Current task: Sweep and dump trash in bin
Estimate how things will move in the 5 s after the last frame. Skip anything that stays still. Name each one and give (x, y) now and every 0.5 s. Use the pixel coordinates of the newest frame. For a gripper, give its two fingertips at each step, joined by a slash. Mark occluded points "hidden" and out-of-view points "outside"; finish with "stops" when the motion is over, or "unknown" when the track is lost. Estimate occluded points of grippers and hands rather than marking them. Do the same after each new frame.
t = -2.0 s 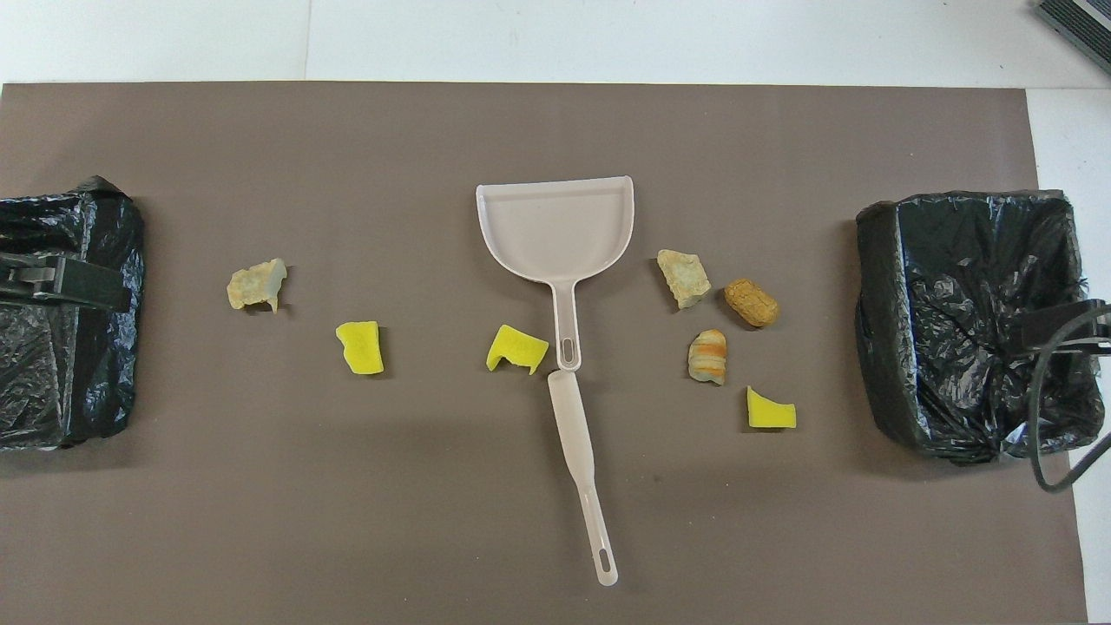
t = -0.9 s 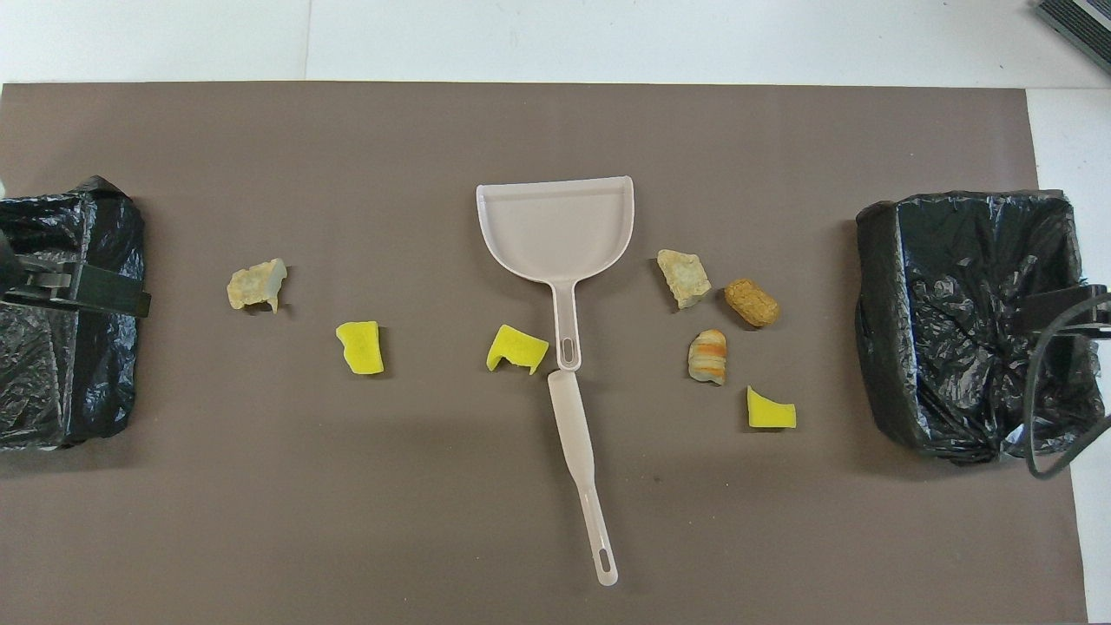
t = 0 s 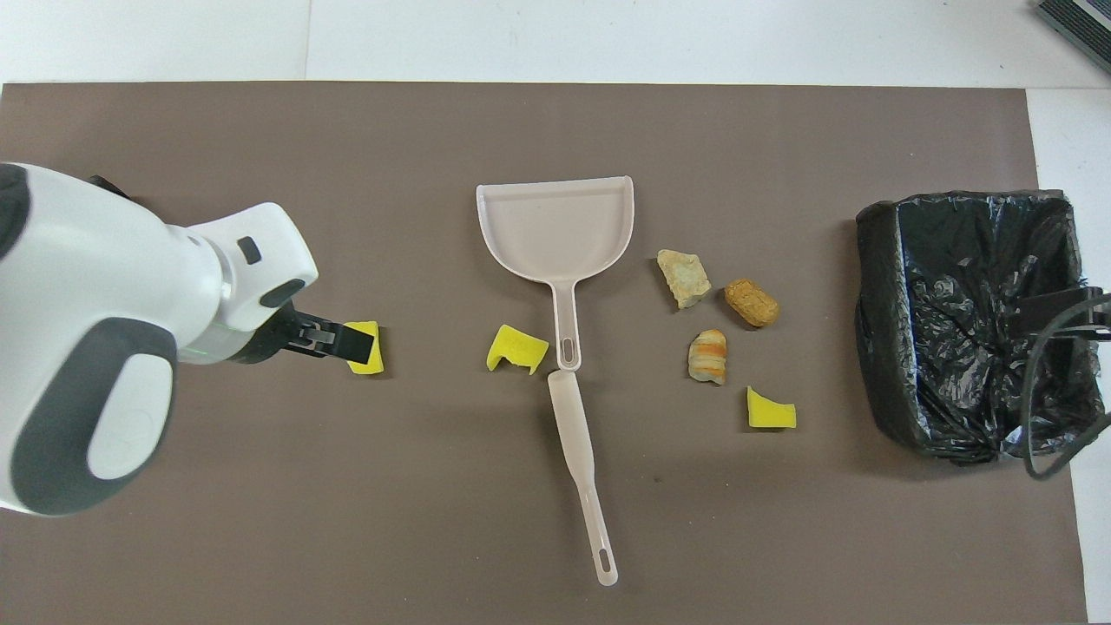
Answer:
beige hand brush: (580, 472) (580, 472) (580, 472) (580, 472) (580, 472) (580, 472) (580, 472) (580, 472) (581, 470) (571, 457) (493, 427)
robot's left gripper: (421, 368)/(346, 353) (563, 435)/(491, 432) (624, 484)/(557, 489) (632, 488)/(567, 494) (628, 493)/(565, 502) (629, 501)/(574, 508) (634, 514)/(583, 522) (623, 520)/(580, 527) (620, 518)/(586, 523) (605, 512)/(587, 515) (534, 502)/(514, 507)
robot's right gripper: outside/(1018, 328) outside/(1017, 331) outside/(1017, 331) outside/(1017, 331) outside/(1017, 331) outside/(1018, 331) outside/(1018, 331) (1099, 337)/(999, 330) (989, 316)/(897, 313) (847, 289)/(765, 281) (737, 274)/(662, 259)

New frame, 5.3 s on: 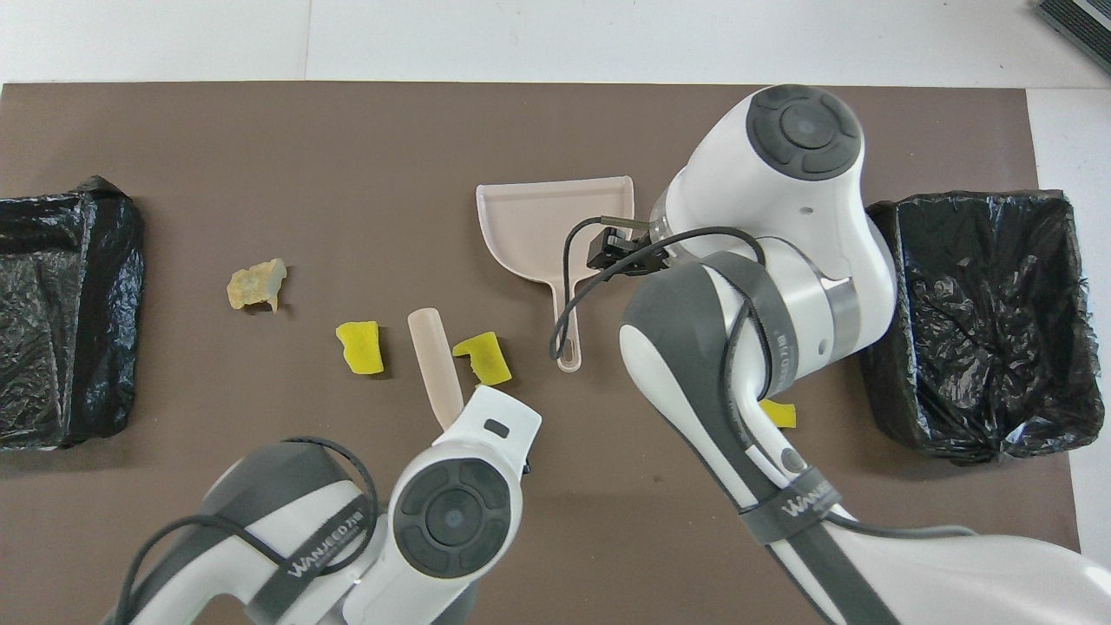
beige dustpan: (557, 246) (557, 246) (557, 246) (557, 245) (574, 251) (612, 280) (620, 341) (612, 383) (600, 397) stops
beige hand brush: (448, 410) (335, 346) (215, 293) (171, 292) (211, 311) (281, 328) (308, 339) (349, 358) (444, 405) (508, 441) (544, 448)
pale bread chunk with orange crust: (257, 285) (257, 285) (257, 285) (257, 285) (282, 285) (336, 285) (365, 292) (407, 310) (502, 355) (554, 379) (583, 393)
yellow and green sponge piece: (359, 345) (359, 345) (359, 345) (359, 345) (359, 345) (359, 345) (363, 350) (385, 368) (480, 415) (515, 436) (533, 445)
notched yellow sponge piece: (484, 358) (484, 358) (484, 358) (484, 358) (484, 358) (484, 358) (484, 358) (484, 358) (588, 410) (599, 435) (591, 445)
robot's left gripper: (479, 467)/(458, 474) (360, 391)/(340, 397) (224, 336)/(203, 340) (170, 344)/(149, 346) (232, 361)/(213, 359) (274, 377)/(256, 372) (316, 397)/(299, 391) (366, 419)/(349, 413) (441, 456)/(424, 450) (516, 515)/(498, 509) (566, 499)/(547, 500)
robot's right gripper: (682, 286)/(609, 271) (622, 303)/(554, 294) (604, 314)/(545, 316) (585, 319)/(564, 320) (644, 298)/(622, 309) (731, 322)/(722, 344) (716, 369)/(715, 392) (704, 393)/(702, 415) stops

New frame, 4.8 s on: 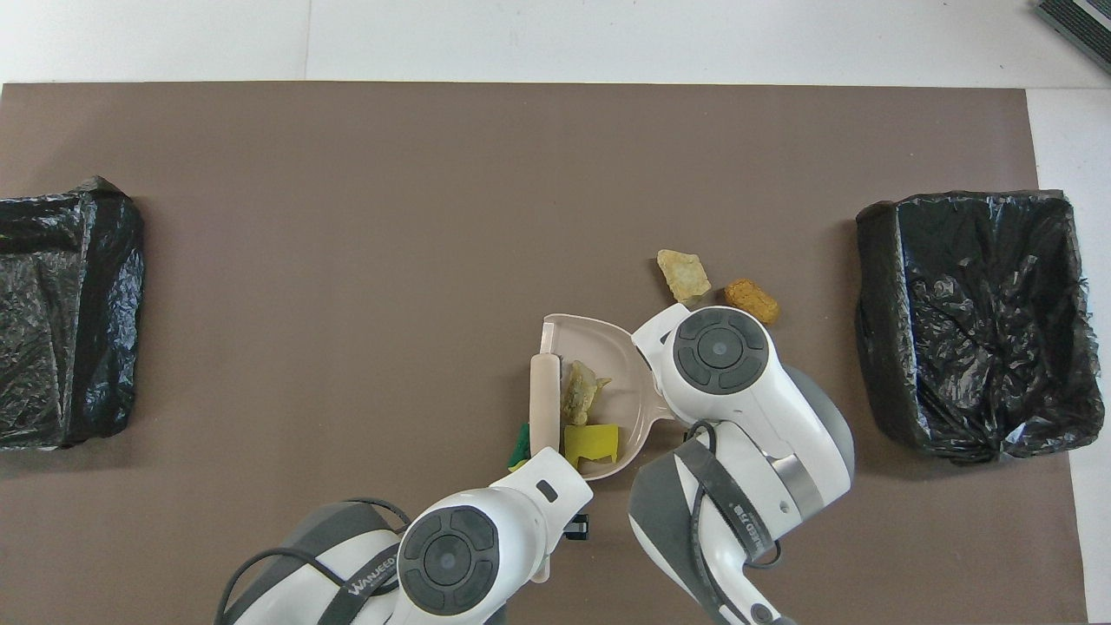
beige dustpan: (599, 398) (599, 398) (599, 398) (605, 387) (638, 311) (807, 255) (1056, 311) (1109, 299) stops
beige hand brush: (545, 462) (540, 417) (491, 407) (460, 435) (455, 454) (492, 480) (527, 512) (540, 516) stops
pale bread chunk with orange crust: (583, 392) (583, 394) (583, 394) (588, 381) (626, 306) (795, 251) (1064, 304) (1101, 288) (1072, 299) (996, 326) (988, 332)
yellow and green sponge piece: (530, 446) (541, 441) (542, 441) (540, 428) (565, 347) (733, 296) (1005, 360) (1053, 347) (1060, 358) (1033, 374) (1033, 371)
notched yellow sponge piece: (590, 444) (592, 448) (590, 448) (590, 438) (621, 362) (790, 312) (1061, 366) (1105, 348) (1109, 351) (1109, 358) (1098, 349)
robot's left gripper: (556, 512)/(537, 512) (568, 466)/(548, 471) (516, 456)/(497, 463) (478, 494)/(459, 500) (484, 499)/(465, 504) (532, 562)/(513, 564) (547, 566)/(512, 570) (530, 476)/(463, 496) (441, 380)/(372, 390) (300, 326)/(227, 324) (173, 309)/(90, 310)
robot's right gripper: (698, 398)/(695, 420) (698, 398)/(695, 420) (698, 398)/(695, 420) (711, 370)/(706, 392) (803, 295)/(796, 318) (1023, 290)/(1017, 313) outside outside outside outside outside

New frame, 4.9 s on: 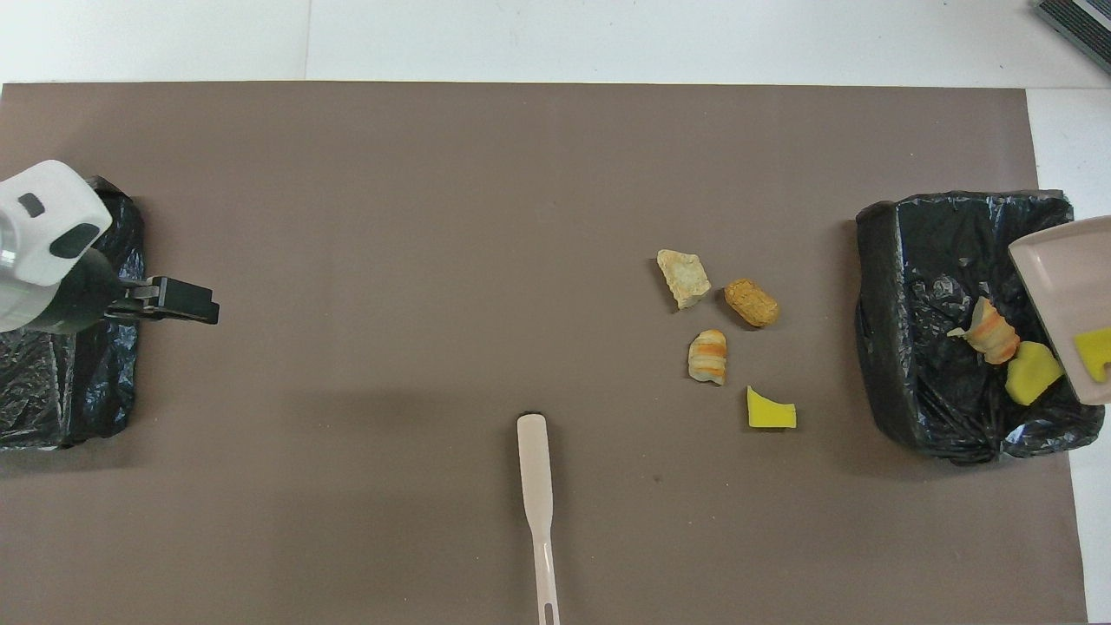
beige dustpan: (1109, 306) (1109, 304) (1100, 302) (1073, 298) (942, 253) (841, 250) (644, 252) (534, 272) (520, 272) (530, 257) (535, 254)
notched yellow sponge piece: (1104, 351) (1068, 339) (1048, 335) hidden (1022, 304) hidden (1022, 304) stops
robot's left gripper: (191, 311)/(111, 312) (137, 295)/(46, 296) (152, 285)/(58, 281) (138, 281)/(42, 278) stops
robot's right gripper: outside outside outside outside (1065, 330)/(1039, 347) (800, 351)/(774, 354) (622, 337)/(598, 335) (535, 360)/(512, 358) (536, 335)/(514, 333) (544, 322)/(517, 319) (583, 326)/(512, 319)

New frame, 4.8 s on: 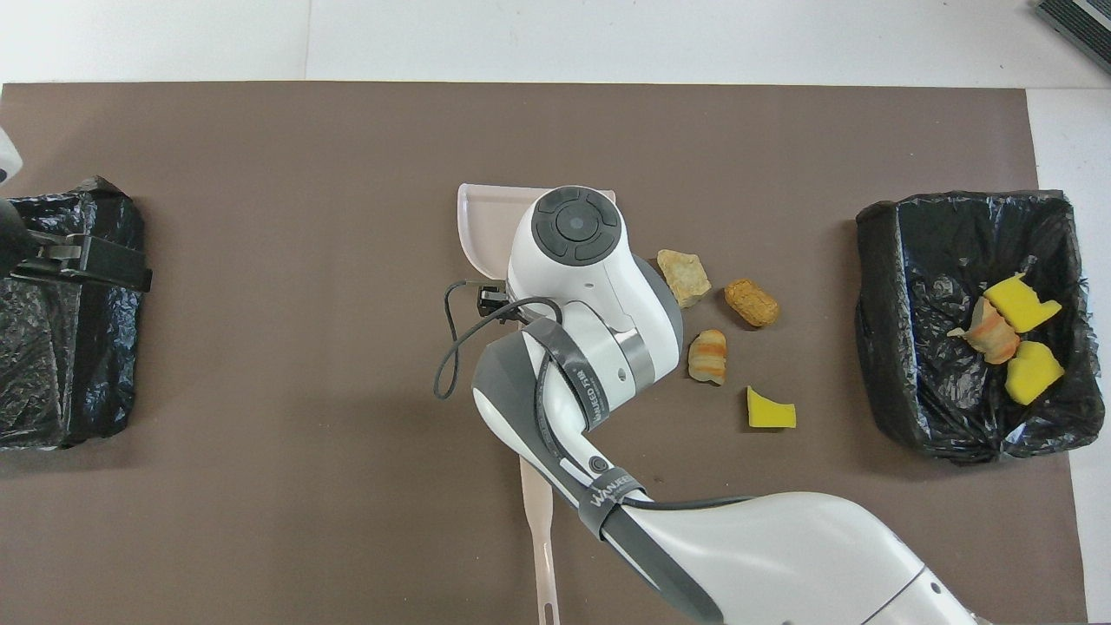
beige dustpan: (535, 254) (535, 254) (535, 254) (535, 254) (535, 254) (535, 254) (535, 254) (535, 254) (536, 252) (535, 247) (506, 221)
beige hand brush: (540, 516) (540, 516) (540, 516) (540, 516) (540, 516) (548, 513) (600, 500) (728, 460) (824, 415) (802, 421) (742, 426)
striped orange croissant piece: (706, 356) hidden (706, 356) (706, 356) (706, 356) (706, 356) (706, 356) (706, 356) (706, 356) (706, 356) (683, 356)
yellow sponge wedge: (769, 410) hidden (769, 410) (769, 410) (769, 410) (769, 410) (769, 410) (769, 410) (769, 410) (759, 412) (700, 414)
robot's left gripper: (138, 278)/(41, 274) (147, 270)/(51, 266) (265, 245)/(180, 230) (416, 238)/(343, 221) (527, 293)/(461, 281) (541, 317)/(481, 311) (557, 334)/(502, 331) (553, 338)/(503, 335) (549, 338)/(516, 336) (534, 327)/(512, 326) (463, 286)/(441, 280)
robot's right gripper: (558, 318)/(503, 313) (625, 387)/(544, 382) (591, 522)/(516, 528) (580, 565)/(512, 574) (562, 572)/(522, 577) (551, 570)/(532, 572) (619, 562)/(599, 562) (753, 504)/(731, 505) (862, 462)/(840, 464) (796, 474)/(777, 476) (725, 476)/(707, 478)

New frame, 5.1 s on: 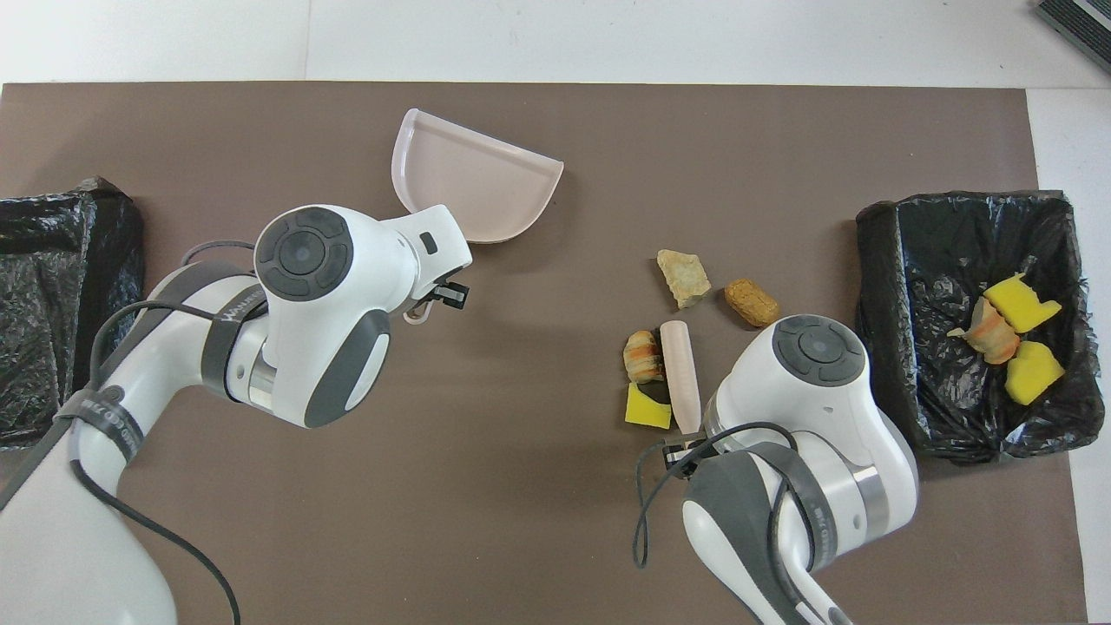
beige dustpan: (467, 193) (433, 247) (427, 307) (434, 331) (444, 338) (451, 342) (454, 342) (458, 343) (462, 340) (464, 354) (470, 373)
beige hand brush: (691, 422) (747, 360) (801, 302) (787, 321) (730, 364) (685, 392) (642, 397) (572, 398) (633, 409) (659, 443) (583, 457)
pale bread wedge: (682, 278) (682, 278) (682, 278) (677, 277) (663, 275) (651, 274) stops
brown bread roll: (750, 302) (750, 302) (750, 302) (731, 310) (684, 330) (646, 343) (606, 345) (535, 346) (505, 341) (510, 358) (516, 380)
striped orange croissant piece: (642, 356) (637, 354) (637, 354) (635, 355) (629, 355) (616, 357) (579, 361) (508, 368) (472, 368) (472, 380) (476, 399)
yellow sponge wedge: (647, 408) (699, 355) (749, 373) (735, 383) (696, 409) (667, 423) (658, 420) hidden (620, 411) (612, 414) (562, 413)
robot's left gripper: (435, 286)/(413, 279) (351, 323)/(335, 306) (315, 340)/(311, 317) (319, 360)/(317, 337) (322, 365)/(319, 342) (348, 367)/(345, 344) (355, 371)/(353, 349) (363, 367)/(360, 345) (356, 363)/(354, 341) (359, 370)/(360, 348) (370, 385)/(371, 363)
robot's right gripper: (708, 468)/(690, 471) (772, 412)/(752, 414) (828, 350)/(809, 354) (839, 368)/(820, 375) (781, 415)/(764, 420) (673, 442)/(656, 443) (571, 453)/(554, 451) (581, 436)/(562, 432) (706, 490)/(686, 489) (652, 515)/(634, 513) (548, 503)/(531, 498)

